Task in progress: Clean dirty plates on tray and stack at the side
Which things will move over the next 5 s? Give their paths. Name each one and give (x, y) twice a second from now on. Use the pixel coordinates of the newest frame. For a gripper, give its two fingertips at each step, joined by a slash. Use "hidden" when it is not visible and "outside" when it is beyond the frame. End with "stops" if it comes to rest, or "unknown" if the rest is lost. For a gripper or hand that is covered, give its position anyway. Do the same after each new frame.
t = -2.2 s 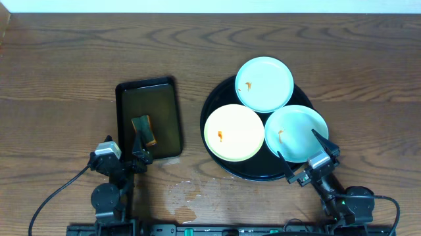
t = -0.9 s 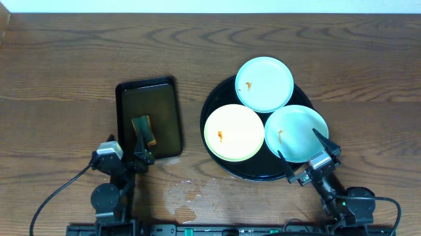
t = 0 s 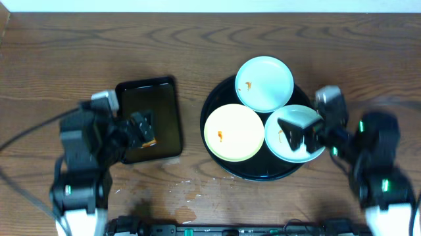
green and orange sponge: (144, 131) (144, 131) (144, 131) (145, 132) (146, 132) (147, 131) (148, 130) (149, 131) (148, 119) (163, 116) (192, 111)
robot's left gripper: (122, 117)/(150, 113) (136, 129)/(154, 123) (146, 134)/(147, 133) (135, 130)/(149, 125) (145, 123)/(148, 123) (137, 116)/(151, 114) (141, 129)/(151, 128) (150, 131)/(151, 130) (146, 118)/(147, 118) (159, 113)/(161, 113) (187, 110)/(189, 110)
robot's right gripper: (280, 120)/(310, 103) (266, 97)/(290, 91) (266, 98)/(287, 94) (266, 97)/(287, 93) (266, 97)/(287, 94) (267, 99)/(287, 95) (266, 102)/(287, 97) (257, 110)/(278, 103) (259, 116)/(272, 113) (254, 125)/(264, 122) (260, 125)/(260, 125)

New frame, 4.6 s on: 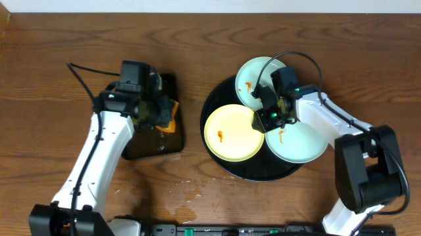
green and orange sponge: (167, 116) (198, 110) (237, 126) (231, 121) (220, 106) (183, 103) (158, 118) (155, 127) stops
yellow plate: (234, 132) (235, 132) (242, 125) (243, 124) (243, 123) (243, 123) (242, 123) (239, 126) (233, 129) stops
light blue plate: (297, 134) (299, 134) (303, 136) stops
light blue plate: (264, 85) (264, 85) (279, 81) stops
robot's left gripper: (164, 114)/(166, 114) (196, 108)/(197, 108) (237, 123)/(238, 123) (229, 121)/(231, 121) (215, 111)/(217, 111) (177, 98)/(179, 98) (150, 121)/(152, 120) (155, 120)/(171, 117) (178, 119)/(194, 119) (178, 119)/(195, 119) (186, 119)/(201, 120)
robot's right gripper: (254, 126)/(261, 123) (261, 125)/(261, 125) (270, 123)/(270, 123) (271, 123)/(271, 123) (271, 124)/(271, 124) (272, 124)/(272, 124) (271, 124)/(271, 124) (267, 123)/(267, 123) (260, 124)/(260, 124) (269, 112)/(269, 112) (267, 113)/(269, 113)

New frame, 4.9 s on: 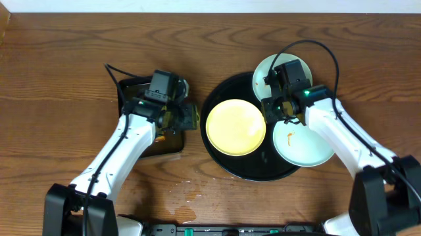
yellow plate: (236, 127) (234, 128) (235, 130) (248, 108) (244, 115) (243, 113) (244, 112) (245, 111) (245, 111) (254, 107) (304, 95)
robot's left gripper: (182, 119)/(199, 119) (197, 124)/(207, 125) (200, 128)/(210, 129) (186, 118)/(201, 118) (159, 121)/(173, 118) (153, 122)/(167, 118) stops
robot's right gripper: (267, 111)/(269, 111) (258, 124)/(263, 123) (259, 125)/(259, 125) (278, 100)/(278, 100) (269, 104)/(269, 104) (262, 103)/(262, 103) (261, 103)/(261, 103) (262, 102)/(262, 102) (262, 102)/(262, 102) (265, 104)/(265, 104) (338, 89)/(338, 89)

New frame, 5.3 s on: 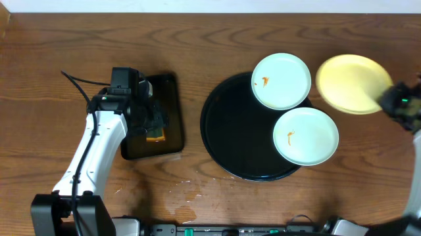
yellow plate: (354, 85) (378, 106) stops
light blue plate: (306, 136) (306, 136) (306, 136) (305, 136) (301, 135) (291, 133) (279, 134) (266, 136) (253, 131) (247, 138) (248, 144)
light blue plate: (281, 81) (281, 81) (281, 81) (281, 81) (279, 81) (271, 80) (270, 81) stops
robot's right gripper: (388, 100)/(388, 100) (399, 126)/(399, 126) (372, 102)/(381, 113) (329, 127)/(347, 134) (330, 137)/(330, 137) (291, 131)/(291, 131) (322, 132)/(337, 137) (309, 140)/(309, 140) (281, 126)/(281, 126) (272, 131)/(282, 132) (271, 136)/(274, 136)

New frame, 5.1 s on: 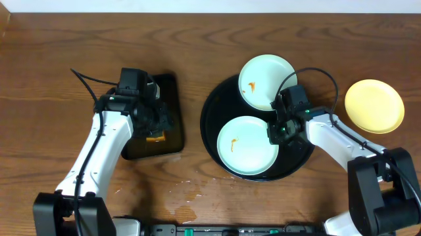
green and orange sponge: (155, 127) (155, 127) (155, 127) (156, 126) (158, 123) (158, 121) (158, 123) (159, 126) (180, 114) (205, 110) (221, 114)
light blue plate: (248, 146) (247, 134) stops
robot's left gripper: (157, 124)/(172, 122) (150, 120)/(166, 118) (153, 127)/(160, 126) (151, 120)/(155, 120) (151, 118)/(161, 117) (156, 117)/(159, 116) (148, 130)/(162, 129) (158, 134)/(159, 134) (168, 111)/(169, 111) (236, 126)/(237, 126) (240, 137)/(241, 137)
robot's right gripper: (272, 136)/(273, 136) (276, 127)/(276, 127) stops

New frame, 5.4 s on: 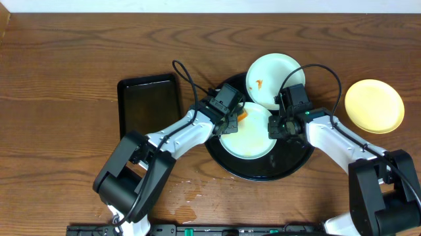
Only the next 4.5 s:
green and orange sponge: (235, 118) hidden hidden (157, 128) hidden (153, 128) (153, 128) (153, 128) (153, 128) hidden
light blue plate: (247, 130) (247, 130) (247, 130) (247, 131) (250, 132) (255, 133) (256, 135) (255, 135) (254, 128) (260, 115)
robot's left gripper: (223, 123)/(224, 123) (205, 106)/(207, 106) (158, 112)/(159, 112) (146, 134)/(160, 131) (196, 118)/(211, 119) (210, 130)/(223, 132) (205, 128)/(220, 129) (208, 127)/(223, 129) (208, 128)/(223, 130) (196, 124)/(211, 125)
robot's right gripper: (276, 129)/(276, 129) (276, 130)/(276, 130) (276, 130)/(276, 130) (276, 130)/(276, 130) (275, 133)/(275, 133) (284, 133)/(284, 133) (289, 118)/(289, 118) (280, 131)/(288, 132) (280, 130)/(280, 130) (290, 108)/(290, 108)

